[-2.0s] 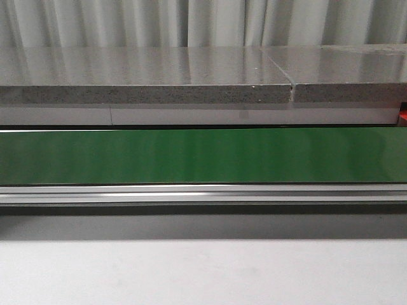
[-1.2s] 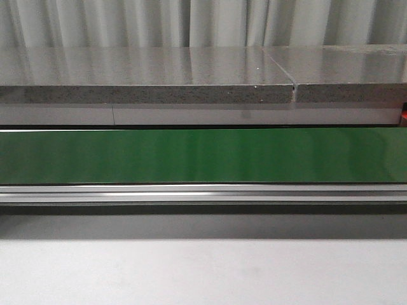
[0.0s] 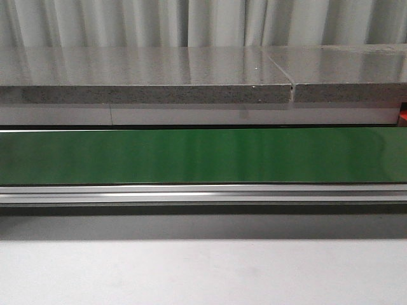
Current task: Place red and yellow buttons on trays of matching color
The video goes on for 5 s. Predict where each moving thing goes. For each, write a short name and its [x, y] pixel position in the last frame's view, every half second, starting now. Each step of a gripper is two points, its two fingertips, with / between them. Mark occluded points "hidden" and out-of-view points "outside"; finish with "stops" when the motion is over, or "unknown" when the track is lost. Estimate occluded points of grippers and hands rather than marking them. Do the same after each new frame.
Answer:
red push button: hidden hidden hidden hidden [4, 126] [16, 125] [34, 125] [51, 125] [65, 125] [81, 124] [98, 124]

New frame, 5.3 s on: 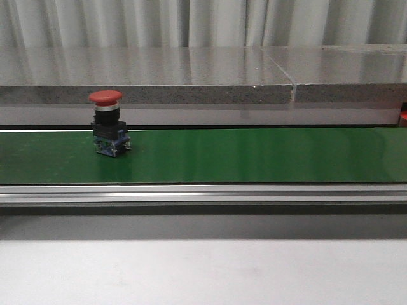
red push button: [109, 124] [124, 124] [139, 124] [157, 124] [174, 123] [189, 123] [206, 123] [223, 123] [239, 122] [256, 115] [314, 86]
yellow push button: hidden hidden hidden hidden [4, 128] [18, 127] [33, 127] [50, 126] [67, 126] [84, 126] [102, 126]
robot's right gripper: outside outside outside outside outside outside outside [281, 41]/[322, 44] [243, 98]/[278, 96] [243, 100]/[264, 98] [299, 59]/[324, 59]

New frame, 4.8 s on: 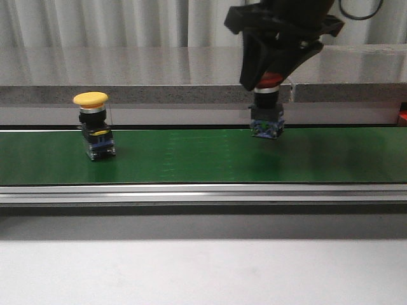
red push button: [267, 105] [383, 58] hidden hidden hidden hidden hidden hidden hidden hidden hidden
yellow push button: [95, 126] [111, 126] [128, 126] [147, 126] [163, 125] [179, 125] [198, 125] [216, 125] [233, 125] [251, 125] [262, 121]
robot's right gripper: [259, 86]/[281, 83] [380, 34]/[406, 36] outside outside outside outside outside [388, 55]/outside [324, 71]/[361, 72] [270, 103]/[307, 101] [260, 115]/[281, 112]

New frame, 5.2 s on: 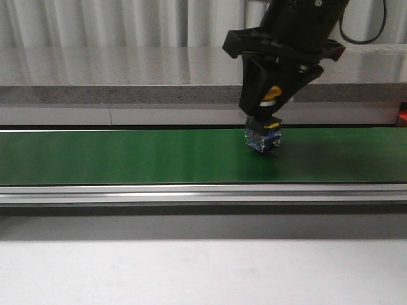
yellow push button: [264, 118] [361, 79] hidden hidden hidden hidden hidden hidden hidden hidden hidden
robot's right gripper: [259, 111]/[280, 109] [349, 67]/[376, 69] outside outside outside outside outside outside outside outside outside

